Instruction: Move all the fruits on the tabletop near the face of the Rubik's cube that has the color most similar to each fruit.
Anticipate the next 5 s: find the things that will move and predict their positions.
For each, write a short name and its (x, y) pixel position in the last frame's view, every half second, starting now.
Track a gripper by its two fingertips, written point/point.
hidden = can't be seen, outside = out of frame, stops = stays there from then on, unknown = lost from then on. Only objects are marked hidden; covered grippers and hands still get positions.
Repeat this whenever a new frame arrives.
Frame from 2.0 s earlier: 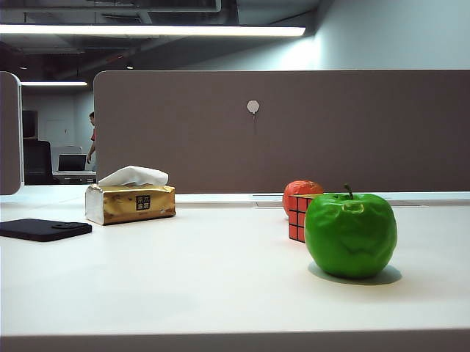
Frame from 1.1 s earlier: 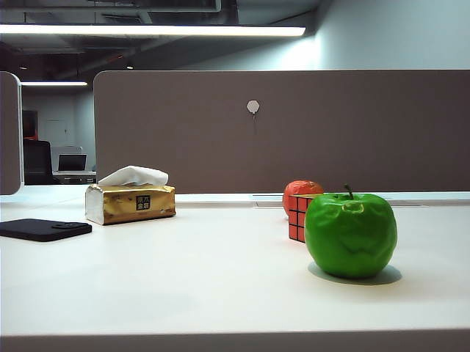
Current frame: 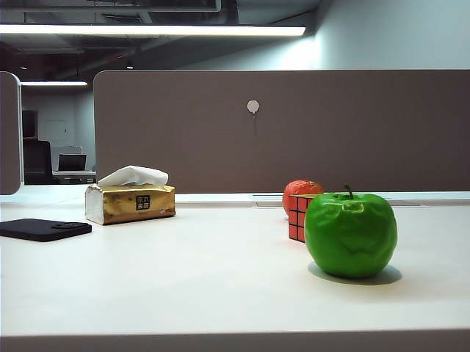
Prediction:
robot's left gripper: outside outside (92, 60)/(92, 60) (122, 58)/(122, 58) (144, 81)/(144, 81) (203, 80)/(203, 80) (263, 114)/(263, 114) (283, 139)/(283, 139) (299, 146)/(299, 146) (306, 169)/(306, 169) (315, 175)/(315, 175)
robot's right gripper: outside outside outside (468, 33)/(468, 33) (461, 54)/(461, 54) (469, 77)/(469, 77) (423, 53)/(423, 53) (423, 47)/(423, 47) (429, 59)/(429, 59) (422, 60)/(422, 60) (425, 65)/(425, 65)

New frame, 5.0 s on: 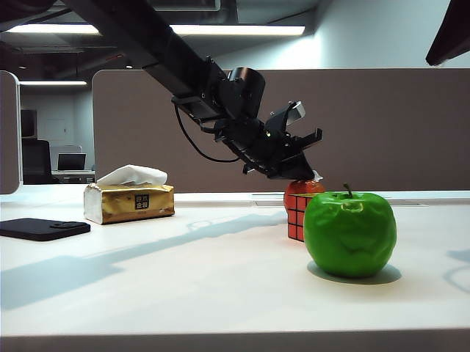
red-orange fruit: (305, 201) (279, 202) (250, 205) (218, 210) (197, 211) (133, 212) (108, 210) (106, 208) (103, 211) (106, 211) (97, 210)
robot's left gripper: (315, 175)/(315, 175) (295, 183)/(295, 183) (280, 193)/(280, 193) (273, 178)/(273, 178) (269, 175)/(269, 175) (209, 135)/(209, 135) (118, 100)/(118, 100) (98, 126)/(98, 126) (86, 133)/(86, 133) (70, 161)/(70, 161) (66, 170)/(66, 170)
robot's right gripper: (425, 65)/(425, 65) (425, 65)/(425, 65) (425, 64)/(425, 64) (424, 64)/(424, 64) (424, 64)/(424, 64) (421, 56)/(421, 56) (416, 46)/(416, 46) (416, 45)/(416, 45) (415, 44)/(415, 44) (407, 49)/(407, 49) (410, 49)/(410, 49)

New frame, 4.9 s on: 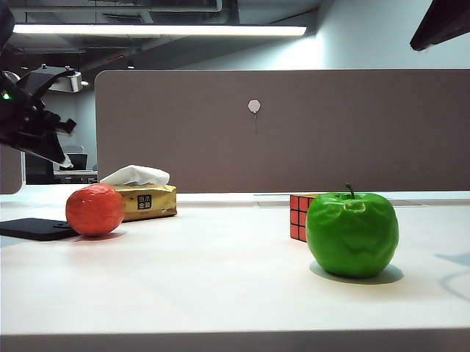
red-orange fruit: (95, 210) (102, 210) (106, 210) (119, 209) (144, 209) (160, 211) (173, 212) (184, 214) (209, 217) (234, 219) (246, 221)
robot's left gripper: (62, 161)/(62, 161) (77, 189)/(77, 189) (80, 210)/(80, 210) (96, 209)/(96, 209) (134, 213)/(134, 213) (138, 213)/(138, 213) (162, 222)/(162, 222) (173, 234)/(173, 234) (188, 236)/(188, 236) (220, 240)/(220, 240) (229, 235)/(229, 235)
robot's right gripper: (410, 48)/(410, 48) (403, 53)/(403, 53) (390, 32)/(390, 32) outside outside outside outside (375, 5)/(375, 5) (376, 5)/(376, 5) (377, 7)/(377, 7) (401, 16)/(401, 16)

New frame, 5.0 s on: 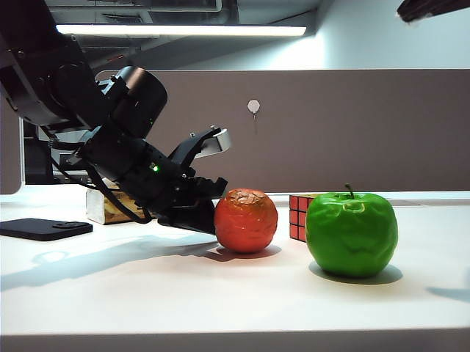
red-orange fruit: (246, 221) (246, 221) (250, 220) (257, 219) (267, 217) (275, 216) stops
robot's left gripper: (229, 235)/(229, 235) (200, 229)/(200, 229) (206, 238)/(206, 238) (214, 233)/(214, 233) (233, 220)/(233, 220) (242, 211)/(242, 211) (243, 228)/(243, 228) (243, 230)/(243, 230) (207, 166)/(207, 166) (198, 117)/(198, 117) (159, 41)/(159, 41)
robot's right gripper: (401, 15)/(401, 15) outside outside outside outside outside outside outside outside outside outside

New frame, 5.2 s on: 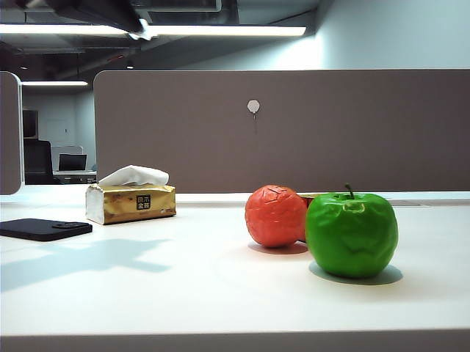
robot's left gripper: (146, 31)/(146, 31) outside outside outside outside outside outside outside outside outside outside

